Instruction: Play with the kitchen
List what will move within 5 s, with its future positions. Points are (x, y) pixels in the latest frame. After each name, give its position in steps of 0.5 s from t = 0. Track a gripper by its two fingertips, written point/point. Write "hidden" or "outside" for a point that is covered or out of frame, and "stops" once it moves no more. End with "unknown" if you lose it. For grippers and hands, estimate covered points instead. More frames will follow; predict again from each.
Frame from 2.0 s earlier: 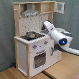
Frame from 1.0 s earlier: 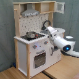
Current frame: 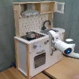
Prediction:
gripper: (47, 34)/(48, 40) (47, 36)/(47, 42) (47, 38)/(47, 45) (47, 41)/(46, 47) (47, 43)/(46, 50) (48, 45)/(46, 52) (47, 47)/(46, 53) (46, 47)/(46, 53) (44, 47)/(44, 53) (43, 49)/(44, 52) (45, 51)/(45, 51)

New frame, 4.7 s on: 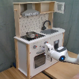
white oven door with window: (40, 60) (41, 61) (42, 62) (43, 63) (43, 64) (44, 64) (44, 65) (44, 65) (44, 65) (43, 64) (43, 63)
gripper: (44, 50)/(44, 50) (45, 52)/(45, 52) (46, 53)/(46, 53) (47, 53)/(47, 53) (48, 54)/(48, 54) (48, 55)/(48, 55) (48, 56)/(48, 56) (49, 54)/(48, 57) (49, 52)/(48, 58) (49, 52)/(48, 58) (49, 50)/(49, 57)

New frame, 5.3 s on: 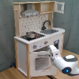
gripper: (49, 48)/(49, 55) (49, 46)/(50, 52) (50, 42)/(52, 48) (50, 38)/(53, 45) (50, 35)/(54, 41) (50, 33)/(54, 39) (49, 34)/(55, 39) (50, 35)/(56, 39) (52, 34)/(58, 38) (54, 35)/(61, 38) (54, 38)/(62, 40)

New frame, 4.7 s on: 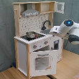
gripper: (54, 36)/(61, 38) (54, 39)/(62, 40) (54, 40)/(62, 41) (53, 42)/(61, 41) (53, 43)/(60, 42) (54, 43)/(58, 43) (56, 43)/(56, 43) (55, 45)/(55, 45) (54, 46)/(54, 46) (53, 48)/(53, 48) (51, 49)/(51, 49)

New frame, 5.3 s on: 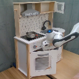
white oven door with window: (43, 63) (43, 63) (44, 64) (44, 65) (44, 66) (44, 67) (44, 69) (43, 69) stops
gripper: (51, 51)/(51, 51) (49, 52)/(49, 52) (48, 55)/(48, 55) (47, 56)/(47, 56) (46, 57)/(46, 57) (47, 59)/(47, 59) (48, 61)/(48, 61) (49, 61)/(49, 61) (46, 59)/(53, 62) (46, 57)/(53, 60) (47, 55)/(54, 58)

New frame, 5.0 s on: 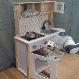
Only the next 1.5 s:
gripper: (47, 55)/(54, 58) (48, 53)/(55, 57) (49, 50)/(56, 54) (50, 48)/(56, 52)

